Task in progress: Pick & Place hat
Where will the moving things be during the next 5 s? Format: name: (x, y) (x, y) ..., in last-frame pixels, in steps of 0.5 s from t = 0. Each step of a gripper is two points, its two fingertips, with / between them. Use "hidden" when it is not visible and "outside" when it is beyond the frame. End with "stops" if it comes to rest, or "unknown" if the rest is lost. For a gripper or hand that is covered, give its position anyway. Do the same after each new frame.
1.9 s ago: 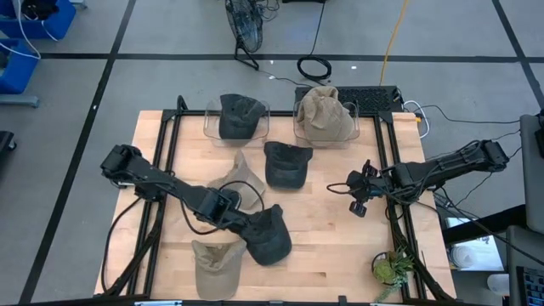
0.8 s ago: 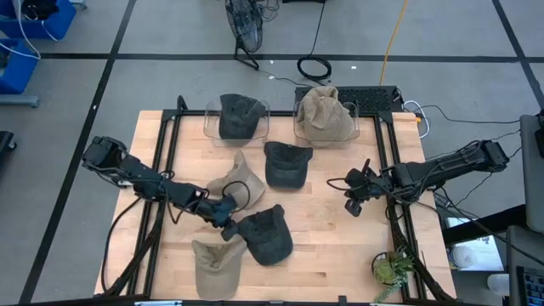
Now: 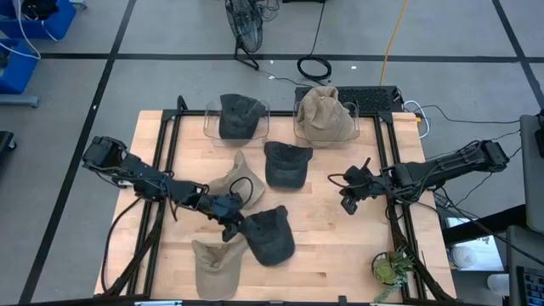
dark gray cap: (269, 235) (277, 240) (284, 226) (285, 192) (269, 134) (245, 108) (239, 112) (240, 114) stops
robot's left gripper: (247, 222)/(248, 232) (256, 233)/(258, 240) (275, 235)/(275, 235) (283, 188)/(283, 188) (265, 122)/(266, 122) (244, 98)/(244, 98) (224, 96)/(224, 96) (221, 114)/(222, 114) (225, 110)/(227, 114) (220, 100)/(226, 113) (219, 105)/(221, 108)
robot's right gripper: (339, 193)/(339, 193) (339, 193)/(339, 193) (338, 193)/(338, 193) (335, 192)/(335, 192) (326, 185)/(326, 185) (314, 177)/(314, 177) (313, 168)/(313, 168) (313, 167)/(313, 167) (313, 167)/(313, 167) (314, 165)/(314, 165) (315, 162)/(315, 162)

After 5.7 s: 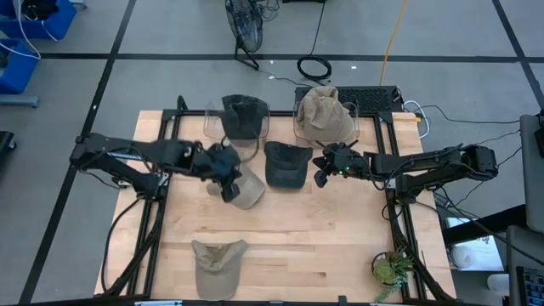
beige cap: (218, 269) (218, 269) (218, 269) (218, 269) (218, 269) (218, 269) (215, 269) (235, 244) (256, 219) (276, 195) (294, 161)
robot's left gripper: (243, 175)/(243, 175) (231, 194)/(231, 194) (213, 190)/(213, 190) (211, 198)/(211, 199) (211, 199)/(211, 199) (211, 199)/(211, 200) (211, 199)/(211, 199) (210, 199)/(210, 200) (209, 201)/(209, 201) (210, 199)/(210, 199) (217, 186)/(217, 186)
robot's right gripper: (312, 160)/(312, 160) (301, 168)/(301, 168) (271, 191)/(271, 191) (270, 228)/(271, 224) (252, 246)/(254, 235) (243, 251)/(243, 239) (232, 255)/(231, 242) (231, 251)/(231, 249) (241, 217)/(242, 217) (301, 185)/(301, 185) (333, 127)/(333, 127)

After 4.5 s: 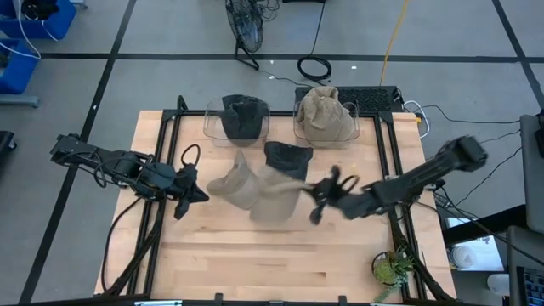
beige cap: (276, 195) (294, 161) (312, 127) (318, 112) stops
robot's left gripper: (210, 199)/(210, 199) (217, 186)/(217, 186) (220, 169)/(221, 170) (221, 161)/(221, 161) (221, 159)/(221, 160) (221, 159)/(221, 160) (221, 160)/(221, 160) (221, 163)/(221, 163) (222, 166)/(222, 166) (220, 150)/(220, 150) (230, 145)/(230, 145)
robot's right gripper: (301, 185)/(301, 185) (333, 127)/(333, 127) (339, 103)/(339, 103) (332, 100)/(332, 100) (329, 118)/(329, 118) (330, 120)/(331, 119) (332, 128)/(336, 122) (342, 121)/(349, 114) (308, 165)/(308, 165) (300, 198)/(300, 198) (327, 214)/(327, 214)

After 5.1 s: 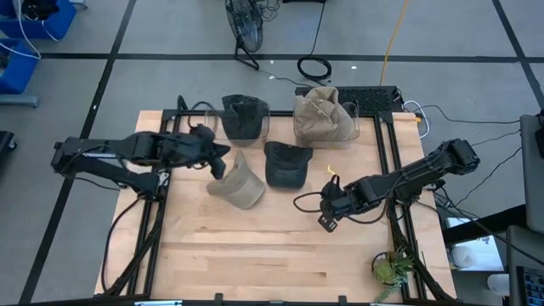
beige cap: (237, 183) (237, 183) (237, 183) (237, 183) (237, 183) (237, 183) (237, 183) (238, 183) (239, 181) (242, 176) (247, 173)
robot's left gripper: (231, 147)/(232, 147) (227, 170)/(227, 170) (238, 185)/(238, 185) (244, 200)/(244, 200) (223, 198)/(223, 198) (219, 194)/(222, 193) (212, 186)/(222, 189) (212, 183)/(221, 191) (223, 193)/(228, 199) (225, 201)/(225, 201) (224, 182)/(224, 183)
robot's right gripper: (330, 212)/(330, 212) (341, 207)/(341, 207) (343, 197)/(343, 197) (338, 187)/(338, 187) (335, 185)/(335, 185) (334, 184)/(334, 184) (330, 184)/(330, 184) (327, 184)/(327, 184) (327, 184)/(327, 184) (325, 183)/(325, 183) (312, 177)/(312, 177)

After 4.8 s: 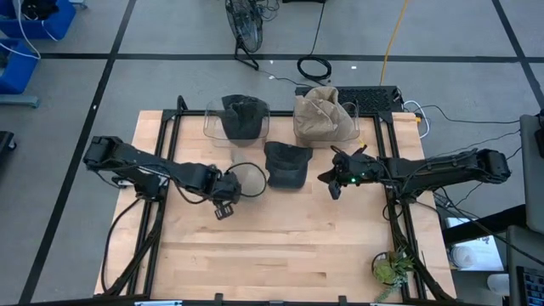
beige cap: (246, 173) (250, 173) (254, 173) (257, 173) (260, 172) (262, 169) (284, 152) (314, 138) (314, 126) (310, 109) (307, 109)
robot's left gripper: (224, 194)/(225, 195) (222, 165)/(222, 166) (232, 157)/(232, 158) (234, 155)/(233, 156) (237, 154)/(236, 157) (241, 153)/(241, 157) (239, 152)/(240, 156) (234, 160)/(237, 164) (248, 166)/(250, 168) (247, 147)/(248, 149) (244, 140)/(244, 143)
robot's right gripper: (317, 177)/(317, 177) (303, 175)/(303, 173) (286, 169)/(287, 160) (272, 174)/(270, 165) (270, 172)/(270, 170) (273, 172)/(273, 171) (288, 156)/(288, 155) (319, 142)/(319, 142) (320, 133)/(320, 133) (308, 114)/(309, 114) (310, 120)/(310, 119)

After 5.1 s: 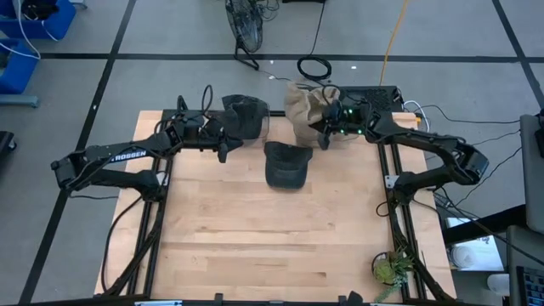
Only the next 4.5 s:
beige cap: (307, 110) (312, 116) (318, 122) stops
robot's left gripper: (244, 141)/(245, 143) (244, 142)/(245, 144) (245, 143)/(246, 145) (248, 147)/(249, 149) (249, 147)/(251, 150) (264, 159)/(265, 162) (267, 176)/(270, 178) (281, 170)/(284, 172) (284, 155)/(287, 157) (286, 166)/(289, 168)
robot's right gripper: (310, 123)/(310, 122) (313, 135)/(313, 134) (314, 133)/(318, 128) (330, 122)/(336, 115) (324, 137)/(329, 129) (320, 169)/(320, 168) (334, 189)/(334, 189) (332, 192)/(332, 192) stops

